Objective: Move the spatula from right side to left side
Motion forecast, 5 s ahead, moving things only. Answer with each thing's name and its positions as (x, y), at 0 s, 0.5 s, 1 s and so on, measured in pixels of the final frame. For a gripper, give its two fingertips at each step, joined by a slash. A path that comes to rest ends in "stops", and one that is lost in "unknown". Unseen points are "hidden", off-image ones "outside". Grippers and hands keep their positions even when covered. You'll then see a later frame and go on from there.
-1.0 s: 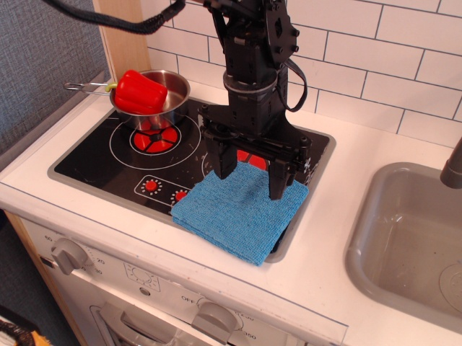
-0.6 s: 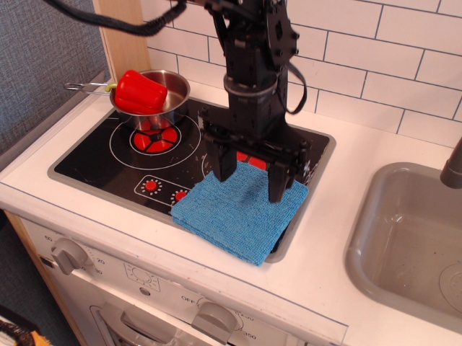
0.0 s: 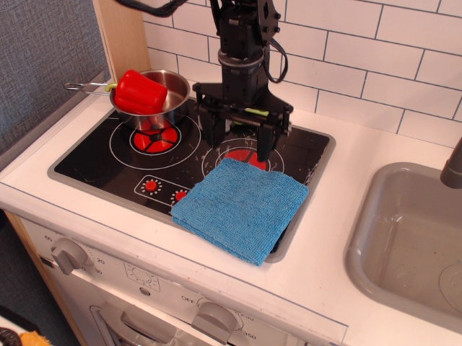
gray spatula with green handle: (233, 120) (233, 120) (233, 120) (232, 124) (232, 124) (233, 126) (232, 94) (189, 126) (102, 159) (88, 160) (92, 157)
black robot gripper: (214, 145)/(263, 159) (234, 113)/(275, 126) (240, 100)/(276, 118) (225, 123)/(257, 140) (225, 123)/(247, 136) (226, 125)/(244, 134) (226, 94)/(244, 100) (181, 126)/(202, 132) (92, 161)/(112, 167) (79, 164)/(102, 168) (78, 160)/(118, 165)

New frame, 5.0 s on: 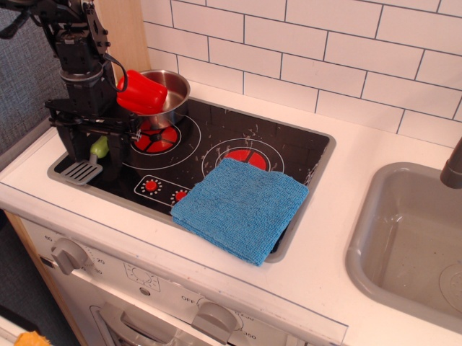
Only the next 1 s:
black robot gripper: (78, 160)/(118, 165) (77, 137)/(123, 143) (90, 129)/(129, 141)

